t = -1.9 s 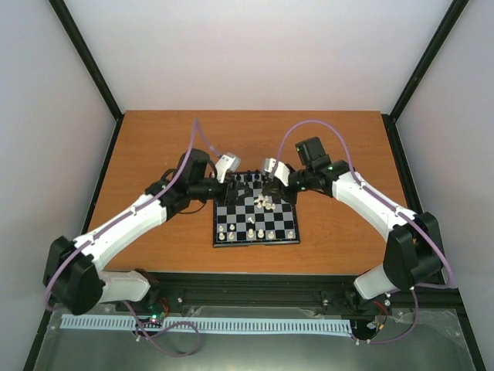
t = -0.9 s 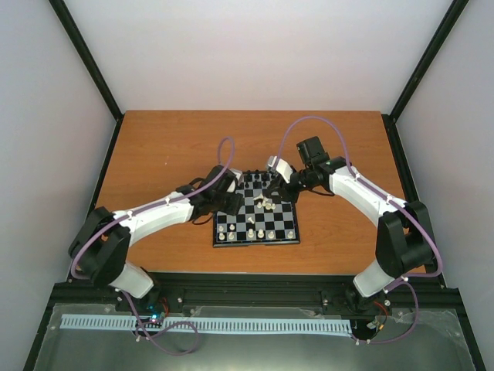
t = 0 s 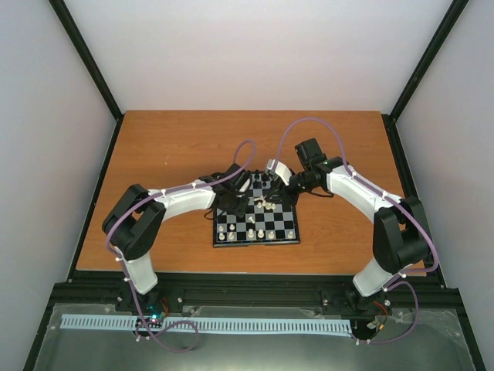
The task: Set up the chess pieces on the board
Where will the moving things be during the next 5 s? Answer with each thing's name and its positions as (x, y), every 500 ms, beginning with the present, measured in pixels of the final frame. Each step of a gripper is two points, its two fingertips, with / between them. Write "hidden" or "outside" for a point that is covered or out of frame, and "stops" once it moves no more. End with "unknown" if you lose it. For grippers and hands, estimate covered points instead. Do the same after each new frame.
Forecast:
white pawn: (252, 220) (253, 219) (259, 219) (264, 223) (265, 230) (266, 231) (265, 227) stops
white pawn: hidden hidden hidden hidden (250, 199) (251, 199) (252, 199) (253, 199) (270, 194) (287, 208) hidden
robot's left gripper: (234, 205)/(246, 210) (230, 212)/(238, 216) (231, 210)/(237, 213) (232, 210)/(236, 212) (242, 199)/(245, 201) (248, 201)/(251, 203) (249, 201)/(252, 203) (248, 200)/(254, 204) (223, 172)/(250, 183) (227, 152)/(255, 164) (207, 161)/(235, 172)
robot's right gripper: (266, 200)/(268, 194) (266, 200)/(268, 194) (266, 201)/(268, 195) (267, 199)/(270, 194) (269, 183)/(271, 180) (255, 198)/(256, 197) (252, 199)/(253, 199) (252, 199)/(252, 199) (272, 192)/(272, 191) (289, 208)/(290, 206) (290, 216)/(291, 215)

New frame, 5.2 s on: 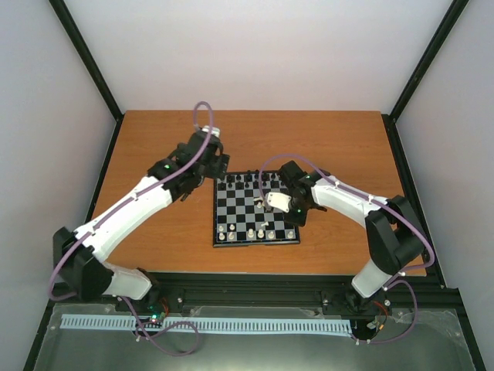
white pawn: (265, 224) (265, 228) (264, 226) (264, 223) hidden hidden hidden hidden (268, 194) (266, 184) (265, 184)
robot's left gripper: (190, 150)/(221, 158) (185, 148)/(217, 154) (187, 149)/(219, 155) (189, 150)/(220, 157) (193, 152)/(223, 160) (195, 153)/(224, 161) (195, 153)/(224, 161) (196, 153)/(225, 161) (211, 158)/(235, 160) (244, 177)/(253, 174) (260, 180)/(266, 179)
robot's right gripper: (288, 220)/(289, 219) (288, 224)/(288, 222) (289, 228)/(290, 223) (274, 216)/(275, 209) (265, 224)/(265, 215) (265, 226)/(264, 217) (267, 227)/(266, 221) (268, 225)/(268, 222) (270, 196)/(271, 194) (268, 186)/(269, 184) (267, 187)/(268, 185)

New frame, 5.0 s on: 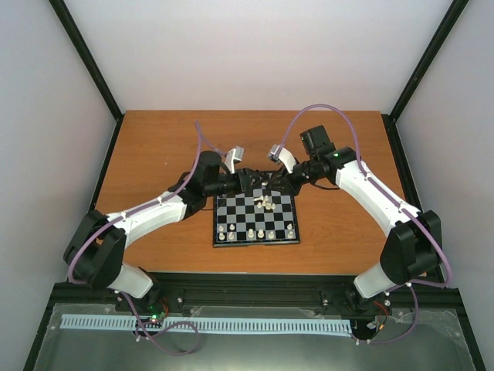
white pawn: (265, 184) hidden hidden hidden hidden hidden hidden hidden hidden (279, 226) (279, 226)
robot's left gripper: (261, 180)/(267, 179) (263, 179)/(268, 177) (264, 180)/(267, 179) (264, 179)/(266, 179) (270, 188)/(272, 188) (283, 208)/(285, 209) (281, 222)/(283, 223) (281, 224)/(283, 225) (278, 221)/(284, 227) (270, 188)/(284, 197) (213, 141)/(233, 141)
robot's right gripper: (267, 187)/(268, 185) (266, 186)/(268, 184) (266, 184)/(267, 183) (266, 184)/(267, 181) (295, 173)/(302, 167) (303, 176)/(312, 169) (303, 175)/(312, 169) (303, 175)/(312, 169) (303, 175)/(312, 169) (303, 176)/(311, 170) (290, 192)/(295, 186)

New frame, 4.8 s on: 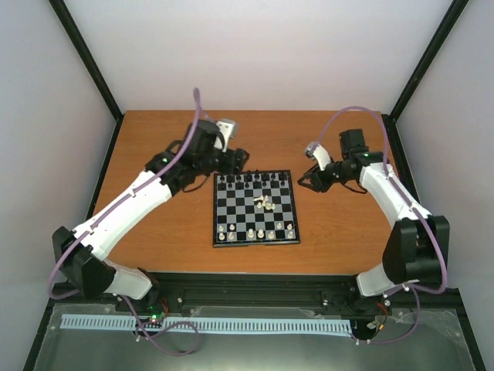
white knight: (272, 206) (272, 206) hidden hidden (268, 210) (268, 210) (272, 210) (284, 233) (282, 235) stops
robot's left gripper: (226, 150)/(247, 155) (208, 146)/(226, 145) (206, 150)/(224, 149) (206, 150)/(223, 149) (208, 151)/(225, 149) stops
robot's right gripper: (298, 183)/(304, 177) (275, 206)/(278, 199) (269, 209)/(271, 203) (266, 209)/(268, 203) (263, 208)/(264, 205) (265, 209)/(265, 208) (267, 204)/(268, 203) (282, 230)/(282, 229) (280, 233)/(281, 232) (279, 233)/(279, 231) (274, 225)/(277, 216)

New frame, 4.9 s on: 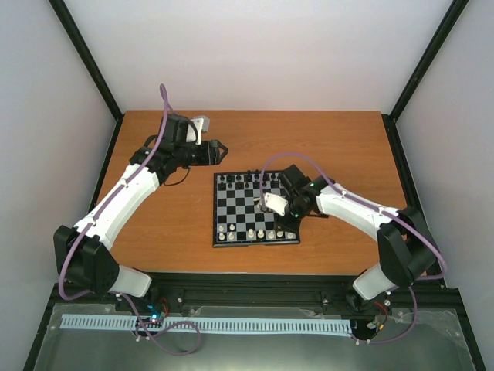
robot's right gripper: (276, 230)/(278, 222) (268, 211)/(271, 203) (269, 209)/(271, 203) (269, 211)/(270, 210) (269, 220)/(270, 219) (268, 224)/(268, 223) (267, 226)/(268, 223) (265, 209)/(267, 204) (266, 202)/(269, 197) (264, 203)/(266, 198) (262, 205)/(264, 200)

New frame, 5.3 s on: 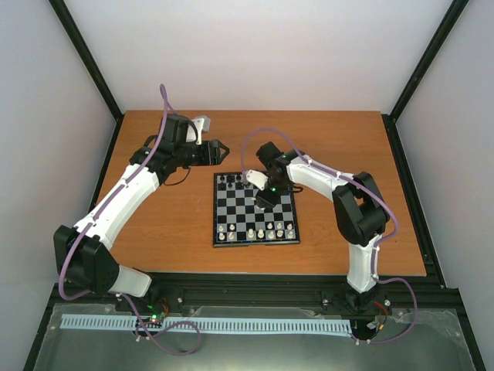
robot's right gripper: (259, 207)/(262, 202) (262, 211)/(264, 206) (262, 212)/(264, 208) (258, 215)/(259, 213) (262, 224)/(262, 222) (261, 227)/(261, 225) (261, 215)/(263, 209) (264, 196)/(267, 189) (262, 199)/(265, 195) stops

